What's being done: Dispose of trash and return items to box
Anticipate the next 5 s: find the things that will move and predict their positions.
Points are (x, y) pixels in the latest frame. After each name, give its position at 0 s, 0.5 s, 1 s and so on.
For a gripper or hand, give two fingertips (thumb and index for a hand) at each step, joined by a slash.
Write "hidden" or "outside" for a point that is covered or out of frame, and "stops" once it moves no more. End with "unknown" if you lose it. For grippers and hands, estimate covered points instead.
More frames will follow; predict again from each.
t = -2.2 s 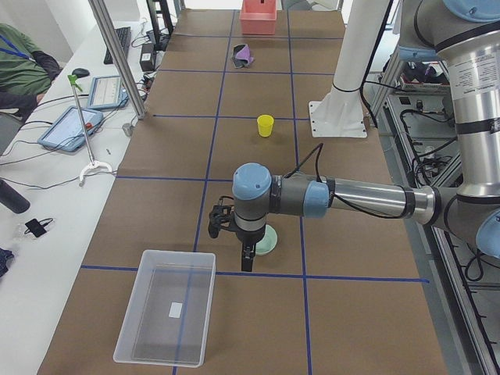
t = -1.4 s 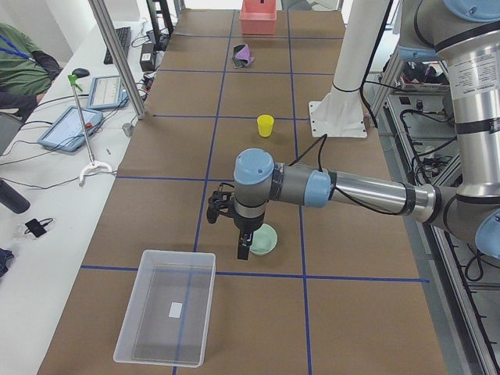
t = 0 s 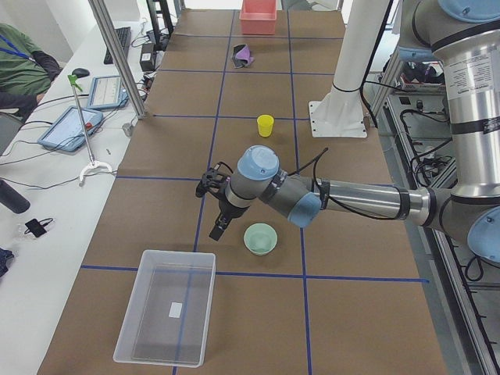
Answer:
light green bowl: (260, 239) (260, 239) (260, 239) (260, 238) (257, 232) (248, 216) (222, 233) (190, 260) (157, 287) (177, 286) (180, 290)
robot's left gripper: (220, 237)/(232, 214) (246, 246)/(252, 224) (250, 267)/(256, 246) (251, 260)/(255, 246) (253, 248)/(254, 245) (246, 228)/(247, 228) (214, 234)/(214, 233) (171, 277)/(171, 276) (154, 307)/(154, 306) (173, 301)/(173, 301) (176, 301)/(181, 287)
robot's right gripper: (255, 4)/outside (252, 14)/(252, 8) stops

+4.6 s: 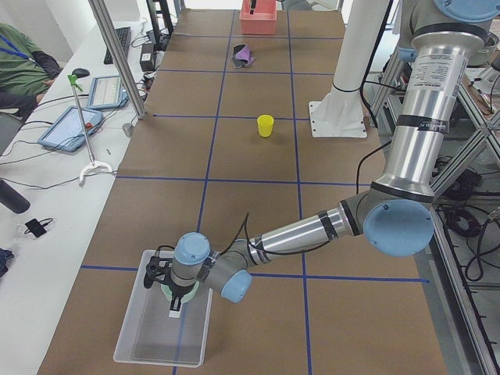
yellow cup: (266, 126) (266, 126) (266, 126) (266, 126) (266, 126) (266, 126) (266, 126) (266, 126) (256, 123) (244, 119) (225, 145)
robot's left gripper: (174, 301)/(175, 300) (175, 296)/(181, 280) (184, 246)/(193, 221) (209, 186)/(218, 163) (232, 160)/(238, 142) (254, 139)/(256, 124) (266, 134)/(267, 121) (267, 136)/(267, 128) (267, 131)/(267, 130) (253, 120)/(253, 119) (228, 139)/(229, 139)

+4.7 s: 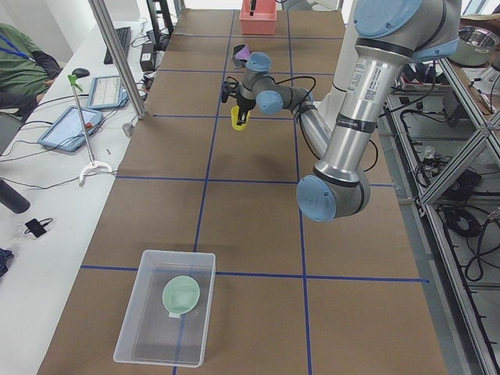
yellow cup: (239, 118) (215, 165) (192, 212) (183, 250) (179, 286) (178, 292) stops
robot's left gripper: (242, 124)/(242, 123) (218, 155)/(218, 154) (184, 217)/(184, 216) (169, 283)/(170, 282) (168, 302)/(169, 301) (175, 295)/(176, 294) (171, 295)/(180, 281) (167, 272)/(181, 247) (202, 264)/(213, 237) (212, 260)/(222, 232) (213, 260)/(223, 232)
robot's right gripper: (252, 18)/(252, 12) (252, 19)/(252, 12) (252, 19)/(252, 13) (252, 19)/(252, 13) (252, 19)/(251, 13) (252, 19)/(251, 13) (252, 19)/(251, 12) (252, 19)/(251, 12) (248, 21)/(249, 14) (242, 38)/(244, 30) (233, 53)/(235, 45)

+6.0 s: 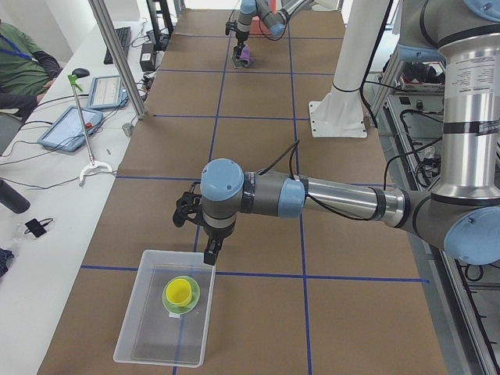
purple and grey cloth: (243, 55) (242, 58) (240, 52) (242, 40) (249, 28) (255, 15) (257, 9) (254, 13) (252, 17) stops
human hand on the left: outside outside (41, 81)/(48, 86) (40, 77)/(47, 82) (38, 70)/(45, 76) (36, 63)/(43, 69) (34, 58)/(41, 65) stops
human hand on the right: outside outside (36, 82)/(43, 88) (35, 83)/(42, 89) (33, 84)/(39, 89) (31, 85)/(37, 90) (30, 86)/(35, 91) stops
robot's left gripper: (213, 259)/(223, 231) (212, 259)/(222, 231) (213, 260)/(223, 232) (213, 260)/(223, 232) (213, 259)/(223, 231) (213, 259)/(223, 231) (213, 260)/(223, 232) (213, 261)/(223, 233) (213, 262)/(223, 234) (225, 277)/(233, 248) (249, 290)/(252, 260)
robot's right gripper: (238, 61)/(239, 54) (239, 58)/(239, 57) (236, 51)/(236, 51) (241, 24)/(241, 24) outside outside outside (251, 11)/(251, 10) (251, 12)/(251, 6) (248, 7)/(249, 1) (249, 2)/outside

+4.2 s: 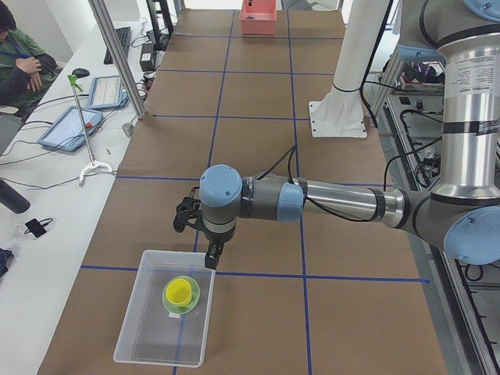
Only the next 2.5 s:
robot's left gripper: (214, 263)/(223, 234) (233, 285)/(239, 255) (251, 289)/(254, 259) (248, 280)/(252, 250) stops
robot's right gripper: (251, 9)/(251, 3) (247, 6)/outside (251, 0)/outside outside stops

